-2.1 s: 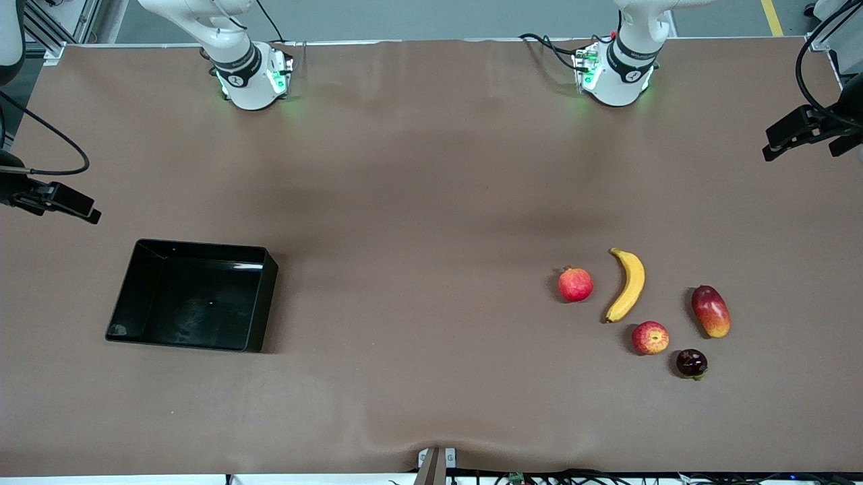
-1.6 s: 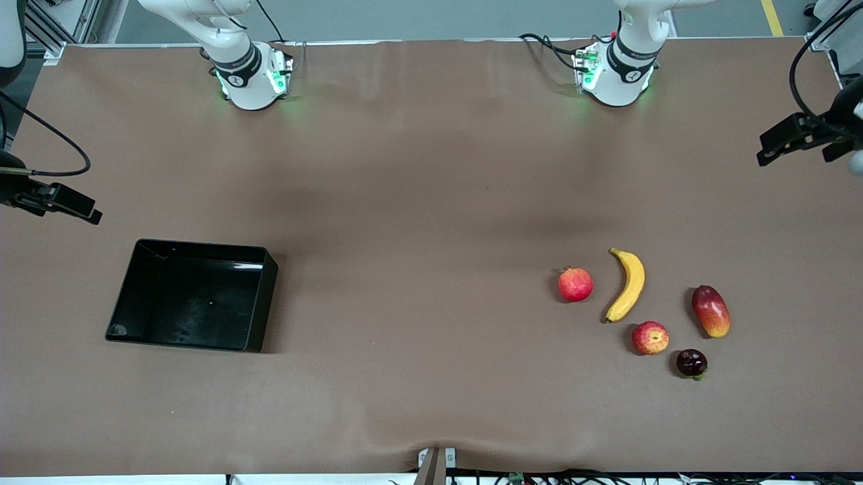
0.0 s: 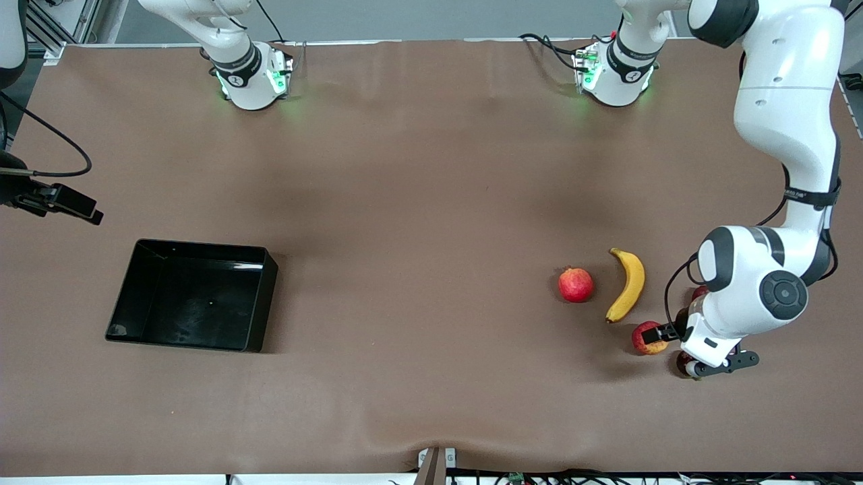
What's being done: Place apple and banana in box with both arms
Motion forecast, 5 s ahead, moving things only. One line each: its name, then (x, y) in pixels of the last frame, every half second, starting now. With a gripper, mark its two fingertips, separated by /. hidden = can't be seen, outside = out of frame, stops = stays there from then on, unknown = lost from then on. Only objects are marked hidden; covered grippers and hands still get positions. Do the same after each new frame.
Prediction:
black box: (193, 295) (193, 295) (193, 295) (193, 295) (193, 295) (193, 295) (193, 296) (195, 300) (237, 294) (338, 268) (431, 242)
red-yellow apple: (650, 338) (650, 338) (650, 338) (654, 333) (657, 307) (623, 295) (579, 287) (556, 286) (552, 289) (563, 288) (564, 276)
robot's left gripper: (648, 340)/(684, 331) (643, 342)/(677, 333) (636, 344)/(667, 335) (640, 339)/(668, 332) (643, 313)/(673, 305) (612, 302)/(643, 293) (566, 292)/(596, 283) (540, 294)/(569, 283) (538, 296)/(567, 284) (549, 301)/(576, 287) (554, 286)/(583, 271)
robot's right gripper: (49, 212)/(98, 219) (49, 212)/(99, 219) (59, 226)/(108, 233) (75, 265)/(120, 272) (88, 287)/(127, 297) (109, 289)/(144, 296) (129, 292)/(146, 295) (139, 295)/(140, 295) (173, 299)/(174, 298) (273, 283)/(274, 282) (379, 251)/(381, 250)

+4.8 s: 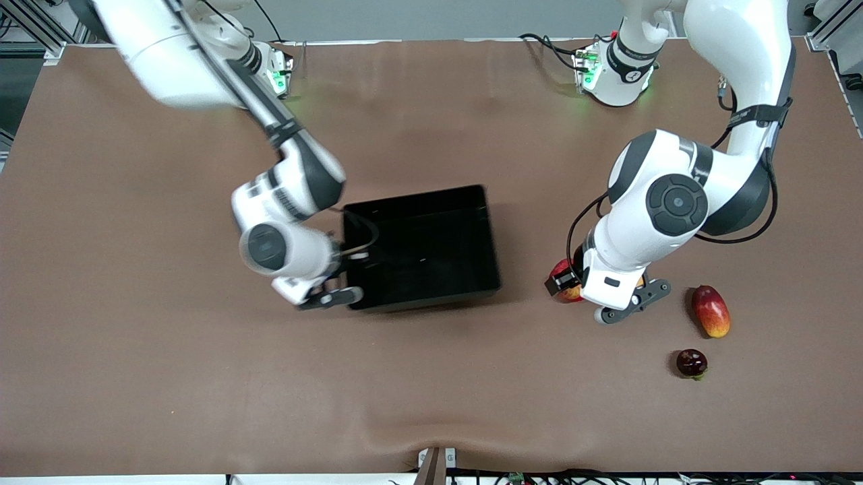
black box: (419, 248) (458, 230) stops
red-yellow apple: (569, 280) (554, 267) (527, 249) hidden hidden hidden (489, 230) stops
robot's left gripper: (555, 289)/(584, 274) (542, 276)/(571, 263) (514, 255)/(542, 244) (477, 234)/(502, 222) (475, 231)/(500, 221) (475, 240)/(506, 227) (511, 252)/(547, 235) (610, 284)/(649, 274) (620, 285)/(656, 286) (621, 286)/(643, 288) (634, 279)/(650, 280)
robot's right gripper: (352, 262)/(353, 262) (401, 237)/(403, 237) (384, 244)/(405, 243) (317, 267)/(354, 271) (200, 271)/(239, 278) (142, 229)/(188, 239) (131, 223)/(179, 230) (98, 179)/(152, 180) (67, 170)/(118, 171) (43, 149)/(95, 155) (34, 134)/(89, 140)

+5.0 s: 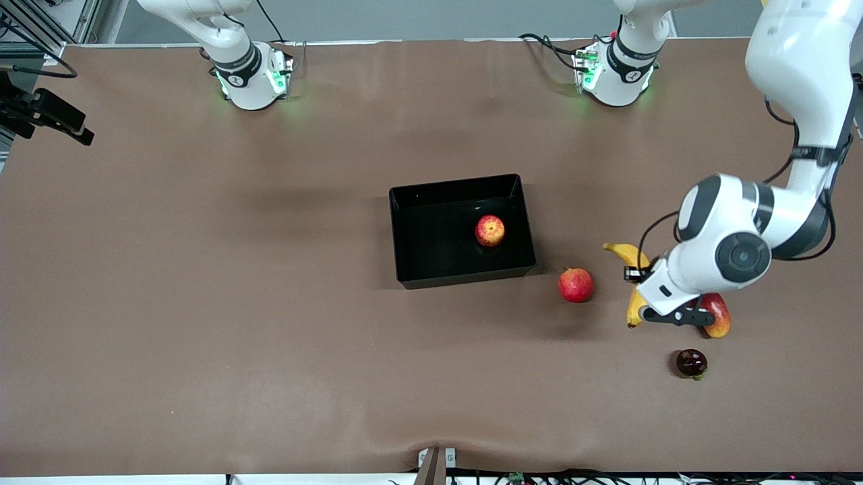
yellow banana: (634, 282) (571, 264) (508, 247) (445, 230) (439, 232) (436, 235) stops
robot's left gripper: (634, 279)/(650, 280) (554, 256)/(570, 254) (467, 237)/(482, 232) (444, 223)/(458, 220) (436, 231)/(449, 229) (430, 237)/(450, 234) (442, 249)/(481, 240) (528, 254)/(573, 238) (636, 242)/(687, 227) (686, 212)/(739, 197) (690, 195)/(745, 183)
robot's right gripper: (34, 134)/(89, 140) (38, 148)/(92, 152) (43, 149)/(97, 153) (47, 145)/(101, 148) (62, 149)/(112, 150) (57, 155)/(106, 158) (51, 154)/(100, 157) (52, 152)/(103, 156) (47, 152)/(101, 155) stops

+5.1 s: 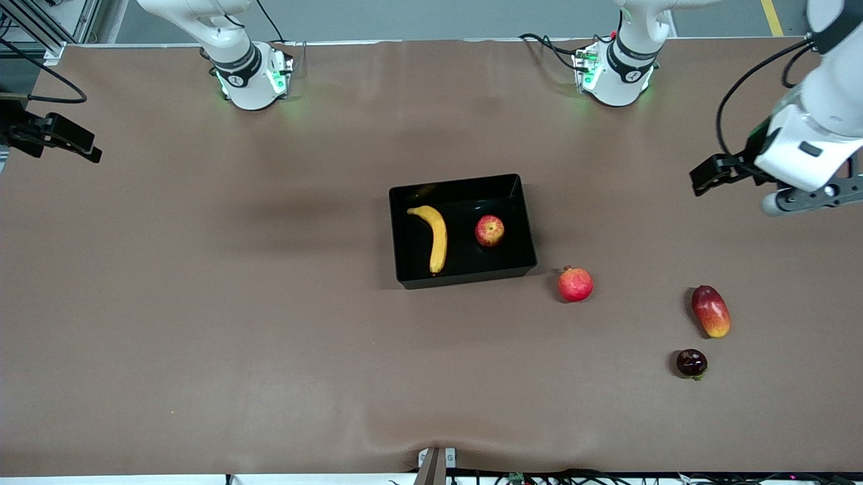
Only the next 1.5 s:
robot's left gripper: (698, 191)/(753, 181) (708, 170)/(762, 163) (698, 149)/(753, 146) (718, 140)/(776, 136)

